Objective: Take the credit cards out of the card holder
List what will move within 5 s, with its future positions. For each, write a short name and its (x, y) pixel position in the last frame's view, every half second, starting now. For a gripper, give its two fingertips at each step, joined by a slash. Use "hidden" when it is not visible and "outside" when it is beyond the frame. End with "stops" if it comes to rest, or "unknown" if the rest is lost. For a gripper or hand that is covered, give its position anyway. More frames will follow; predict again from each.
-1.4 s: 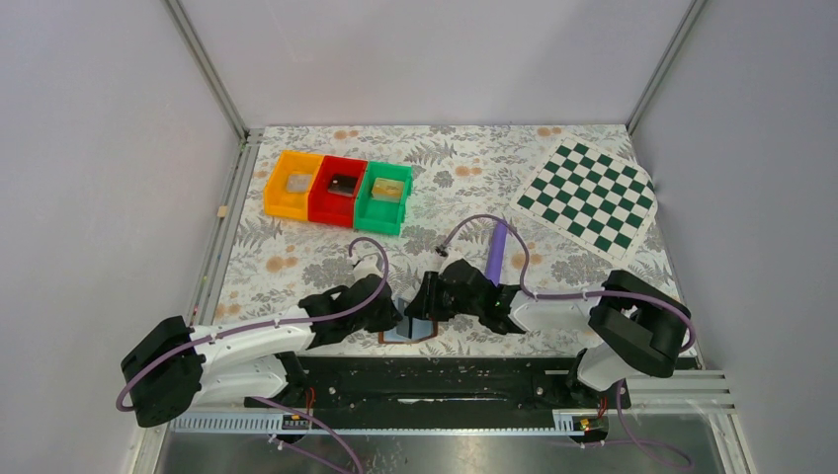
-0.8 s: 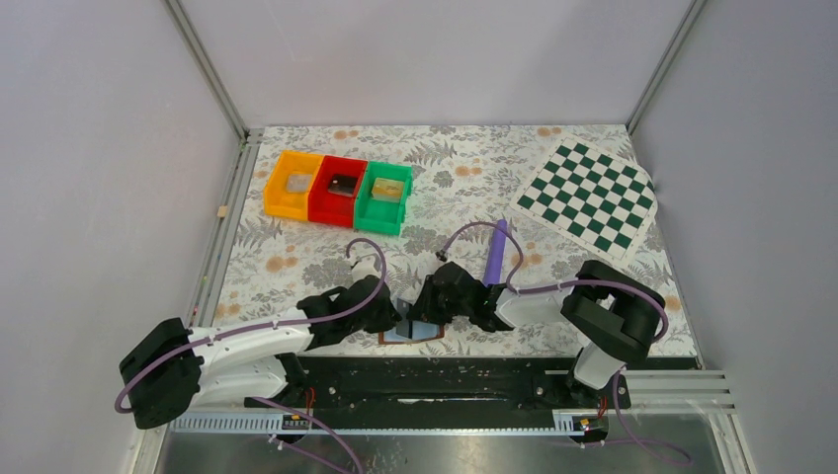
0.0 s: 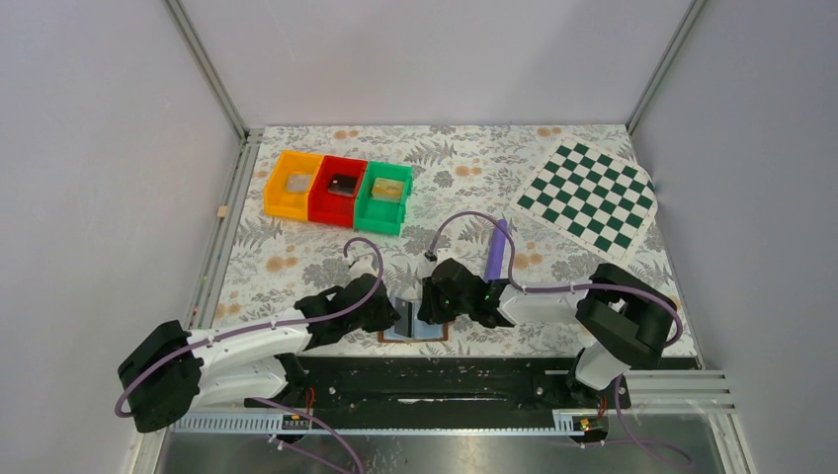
black credit card: (403, 318) (402, 318) (401, 318) (399, 318) (398, 318) (400, 318) (404, 318) (412, 316) (421, 312) stops
robot's left gripper: (397, 315)/(398, 315) (396, 316)/(396, 316) (395, 316)/(396, 316) (394, 316)/(394, 316) (374, 324)/(382, 322) (383, 323)/(384, 323) (387, 322)/(387, 322) (389, 319)/(390, 318) (383, 321)/(384, 321) (389, 317)/(391, 317) (401, 321)/(402, 321)
robot's right gripper: (419, 315)/(423, 314) (398, 309)/(401, 309) (409, 312)/(411, 313) (409, 313)/(413, 312) (409, 314)/(412, 313) (408, 314)/(412, 313) (410, 313)/(412, 314) (422, 310)/(422, 310) (431, 306)/(431, 306) (427, 312)/(427, 312) (423, 313)/(423, 313)

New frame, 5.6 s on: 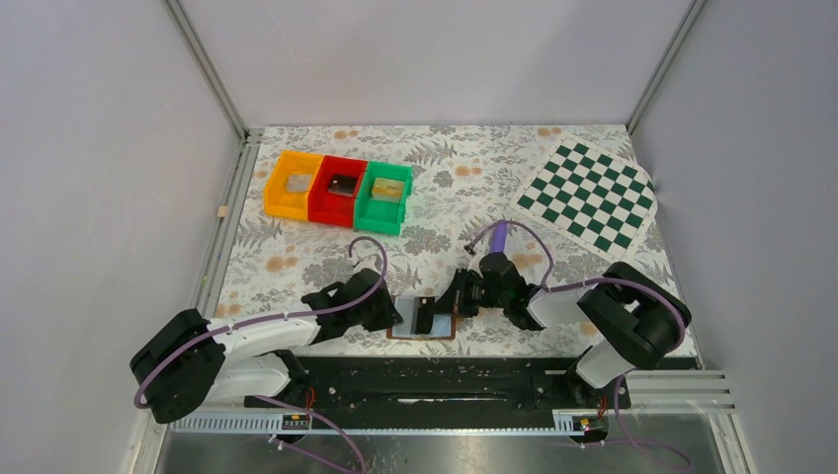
robot's left gripper: (400, 319)/(401, 319) (400, 318)/(401, 318) (400, 318)/(401, 318) (397, 320)/(399, 320) (385, 324)/(390, 323) (388, 324)/(391, 323) (389, 323)/(392, 322) (390, 323)/(393, 322) (390, 323)/(393, 322) (388, 323)/(392, 322) (390, 303)/(399, 302)
robot's right gripper: (431, 309)/(431, 309) (431, 309)/(431, 309) (428, 303)/(428, 303) (423, 301)/(423, 301) (414, 304)/(417, 305) (413, 318)/(423, 320) (414, 321)/(422, 322) (413, 317)/(415, 318) (421, 315)/(421, 315) (436, 312)/(436, 312) (436, 310)/(436, 310)

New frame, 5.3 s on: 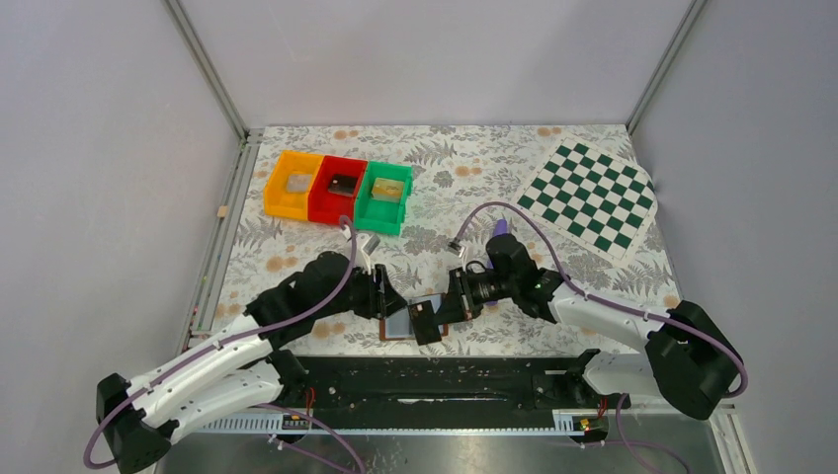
black credit card: (424, 322) (424, 331) (423, 336) (420, 329) (402, 296) (333, 202) (335, 178) (337, 153) (340, 165) (343, 174) (343, 175)
robot's left gripper: (395, 299)/(406, 302) (412, 312)/(418, 316) (419, 319)/(421, 320) (418, 315)/(419, 315) (393, 280)/(393, 280) (316, 189)/(316, 189) (302, 156)/(302, 156) (325, 146)/(325, 146) (330, 162)/(330, 162) (340, 166)/(340, 166) (339, 167)/(340, 167)
robot's right gripper: (432, 322)/(432, 322) (431, 329)/(431, 329) (431, 331)/(431, 331) (431, 331)/(431, 331) (429, 325)/(434, 314) (433, 309)/(443, 300) (431, 306)/(445, 299) (428, 302)/(443, 295) stops

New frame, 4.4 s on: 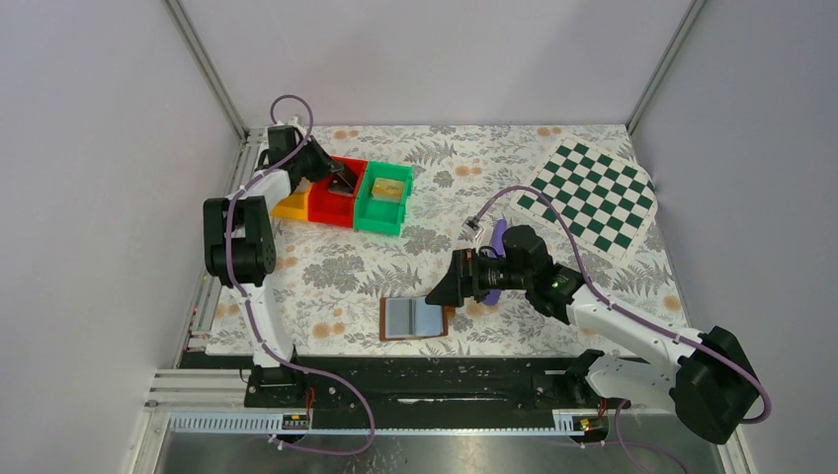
robot's left gripper: (340, 166)/(340, 166) (340, 167)/(340, 167) (336, 163)/(340, 161) (329, 151)/(337, 146) (356, 191)/(365, 188) (383, 313)/(390, 312) (373, 308)/(380, 305) (361, 298)/(368, 295) (369, 308)/(378, 305) stops
robot's right gripper: (426, 299)/(443, 293) (427, 298)/(444, 292) (427, 297)/(444, 291) (428, 298)/(446, 292) (425, 303)/(444, 301) (407, 319)/(423, 317) (400, 310)/(415, 307) (398, 316)/(420, 312) (415, 314)/(415, 314) (417, 314)/(419, 314) (399, 312)/(422, 309)

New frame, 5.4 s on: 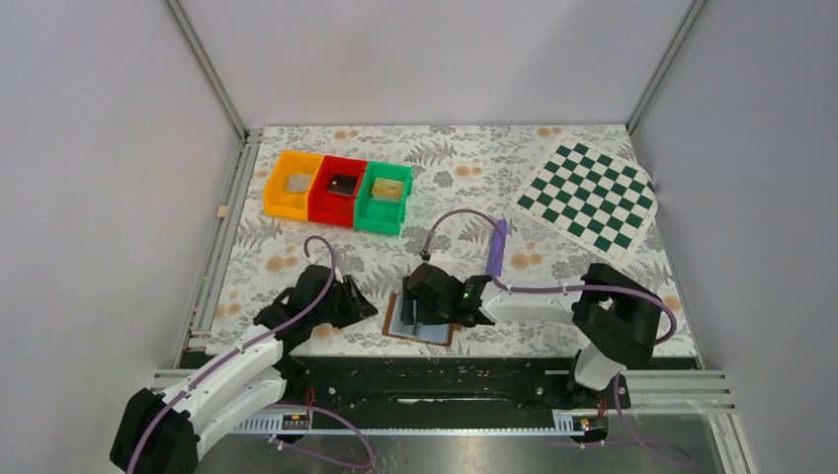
robot's left gripper: (369, 312)/(375, 309) (366, 307)/(372, 304) (371, 314)/(378, 311) (372, 318)/(378, 315) (376, 318)/(383, 315) (387, 312)/(387, 312) (388, 312)/(388, 312) (387, 314)/(387, 314) (387, 314)/(387, 314) stops
robot's right gripper: (403, 317)/(429, 315) (411, 314)/(417, 313) (415, 310)/(415, 310) (417, 312)/(418, 312) (415, 312)/(415, 312) (414, 312)/(415, 312) (406, 310)/(424, 311) (393, 320)/(418, 316) (393, 325)/(413, 322) (412, 320)/(427, 317) (397, 320)/(418, 316)

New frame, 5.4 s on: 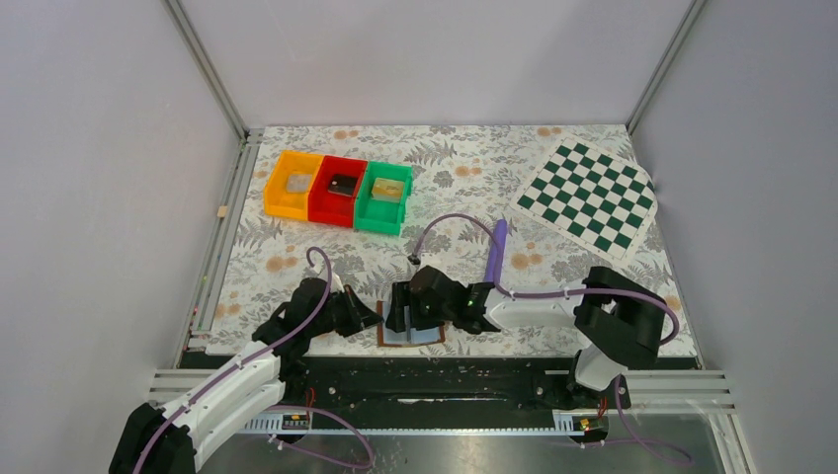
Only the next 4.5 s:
robot's right gripper: (387, 324)/(412, 320) (384, 327)/(405, 323) (389, 326)/(406, 323) (406, 323)/(424, 319) (420, 311)/(443, 305) (387, 324)/(411, 318) (389, 327)/(405, 323) (402, 324)/(410, 322) (420, 318)/(423, 318) (396, 316)/(418, 311)

